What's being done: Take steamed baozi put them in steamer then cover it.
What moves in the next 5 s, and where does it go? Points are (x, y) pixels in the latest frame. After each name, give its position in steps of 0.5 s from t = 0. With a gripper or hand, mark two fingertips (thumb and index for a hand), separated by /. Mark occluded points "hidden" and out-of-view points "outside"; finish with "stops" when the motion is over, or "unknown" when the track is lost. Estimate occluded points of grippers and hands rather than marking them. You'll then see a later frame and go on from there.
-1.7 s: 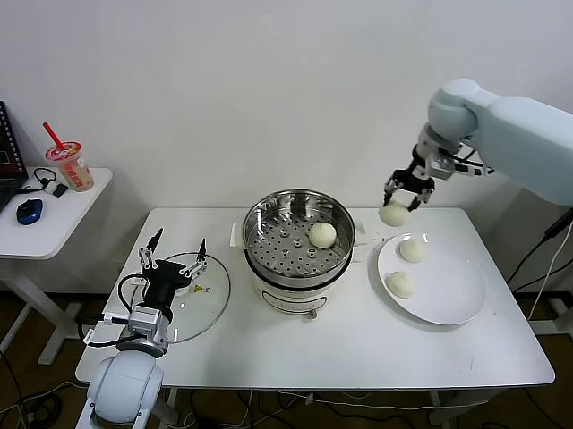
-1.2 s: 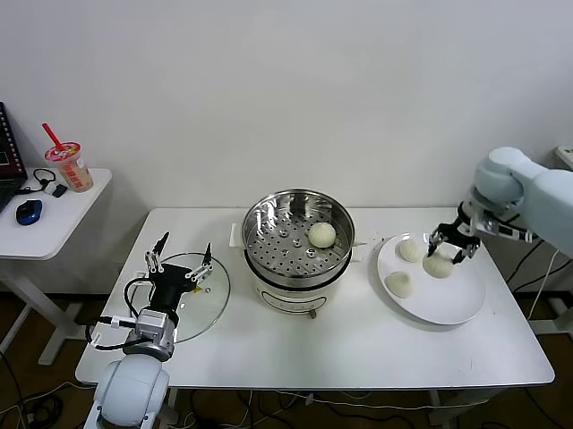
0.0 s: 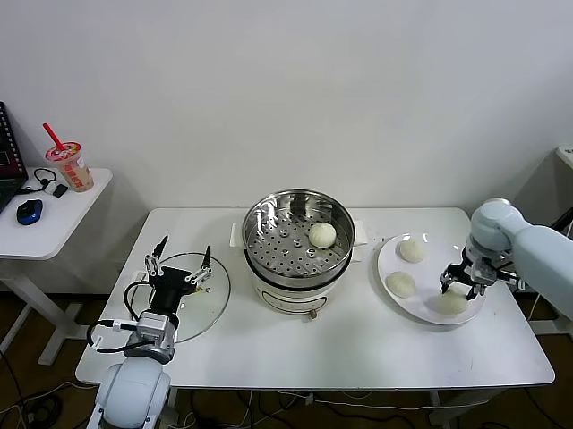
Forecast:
white baozi: (322, 235) (322, 235) (322, 235) (322, 235) (322, 235) (322, 235) (322, 235) (322, 235) (322, 235) (323, 232) (335, 217)
right gripper: (443, 292)/(467, 298) (439, 290)/(471, 300) (430, 262)/(465, 275) (376, 217)/(409, 237) (338, 201)/(363, 226) (330, 204)/(346, 231) (324, 211)/(336, 237) (320, 220)/(331, 246) (317, 222)/(328, 248) (319, 221)/(326, 241) (332, 207)/(338, 227)

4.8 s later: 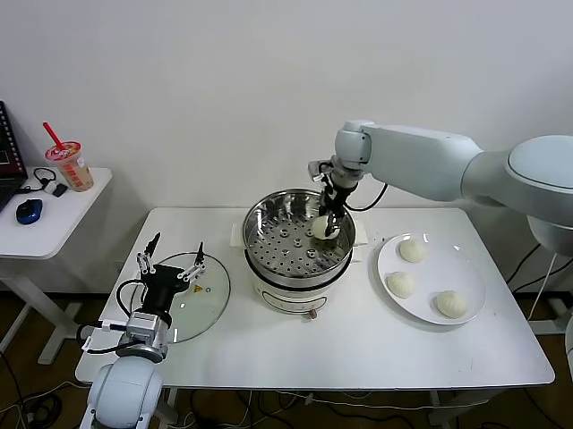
white baozi: (325, 227) (349, 203) (389, 222) (428, 240) (467, 259) (463, 263) (458, 267) stops
blue and black computer mouse: (29, 211) (29, 211) (30, 211) (30, 211) (31, 211) (27, 214) (23, 218) stops
left gripper: (159, 232)/(201, 241) (166, 231)/(208, 241) (168, 235)/(210, 245) (170, 239)/(211, 250) (173, 243)/(213, 254) (172, 244)/(212, 255) (171, 245)/(212, 256) (173, 244)/(213, 255) (174, 244)/(214, 255) (173, 248)/(216, 256) (173, 253)/(216, 259)
right gripper: (321, 216)/(328, 237) (347, 192)/(353, 212) (387, 211)/(391, 231) (427, 230)/(430, 250) (466, 249)/(468, 269) (462, 249)/(464, 271) (457, 249)/(460, 273) (453, 239)/(456, 265) (438, 198)/(431, 227) (437, 170)/(413, 197) (449, 214)/(415, 231)
human hand: outside outside outside outside (15, 211)/(28, 200) (11, 214)/(22, 204) (6, 218)/(16, 208) stops

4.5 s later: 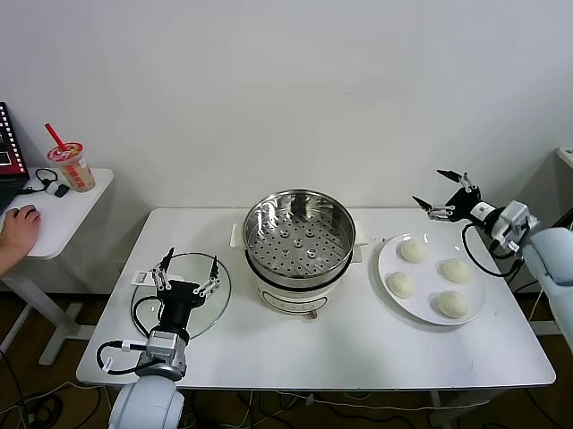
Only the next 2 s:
left gripper: (173, 248)/(216, 256) (173, 253)/(216, 259) (172, 257)/(215, 262) (170, 262)/(213, 266) (167, 266)/(210, 270)
right gripper: (437, 170)/(413, 197) (449, 214)/(415, 231) (451, 245)/(412, 256) (438, 258)/(401, 268) (426, 271)/(389, 280)

